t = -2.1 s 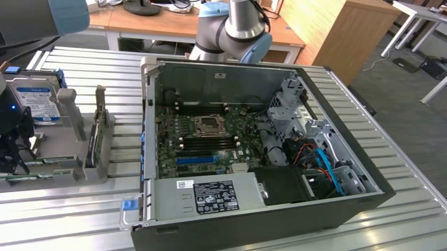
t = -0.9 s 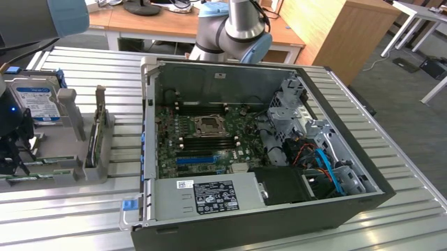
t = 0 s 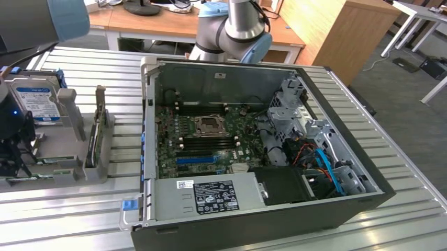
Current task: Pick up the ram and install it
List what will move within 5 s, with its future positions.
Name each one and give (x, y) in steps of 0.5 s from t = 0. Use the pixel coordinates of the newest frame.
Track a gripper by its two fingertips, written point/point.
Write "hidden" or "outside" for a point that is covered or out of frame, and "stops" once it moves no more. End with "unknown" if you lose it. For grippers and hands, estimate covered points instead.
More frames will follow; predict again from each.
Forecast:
black robot gripper: (26, 176)/(31, 161) (27, 178)/(32, 163) (28, 179)/(34, 165) (28, 180)/(34, 165) (31, 180)/(36, 165) (36, 179)/(41, 165) (38, 179)/(43, 165) stops

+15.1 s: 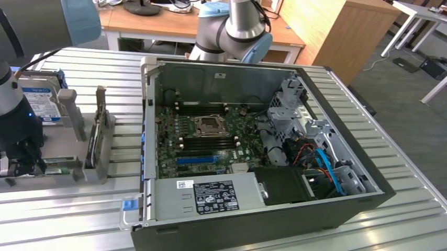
green RAM stick: (36, 174) (35, 171) (34, 169) (33, 167) (31, 164) (29, 160) (28, 157) (27, 155) (26, 153) (25, 150) (23, 147)
black robot gripper: (38, 174)/(39, 170) (36, 171)/(38, 168) (35, 169)/(36, 165) (33, 166)/(34, 163) (31, 163)/(33, 160) (29, 160)/(30, 156) (27, 157)/(28, 153) (26, 154)/(27, 151) (24, 152)/(26, 149) (23, 150)/(25, 146) (22, 147)/(23, 143)

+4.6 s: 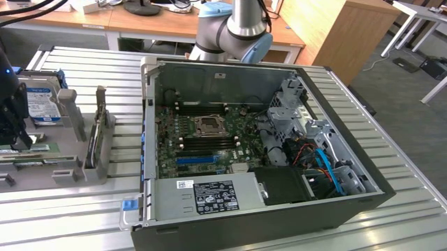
green RAM stick: (24, 150) (23, 147) (22, 144) (21, 141) (19, 137) (17, 132) (15, 128) (14, 124) (12, 120) (10, 116) (9, 113)
black robot gripper: (23, 149)/(24, 146) (22, 146)/(23, 142) (20, 143)/(22, 139) (19, 139)/(20, 136) (17, 136)/(18, 132) (14, 131)/(16, 127) (12, 127)/(14, 123) (10, 123)/(12, 119) (8, 119)/(10, 116) (6, 115)/(7, 112) (4, 112)/(6, 109)

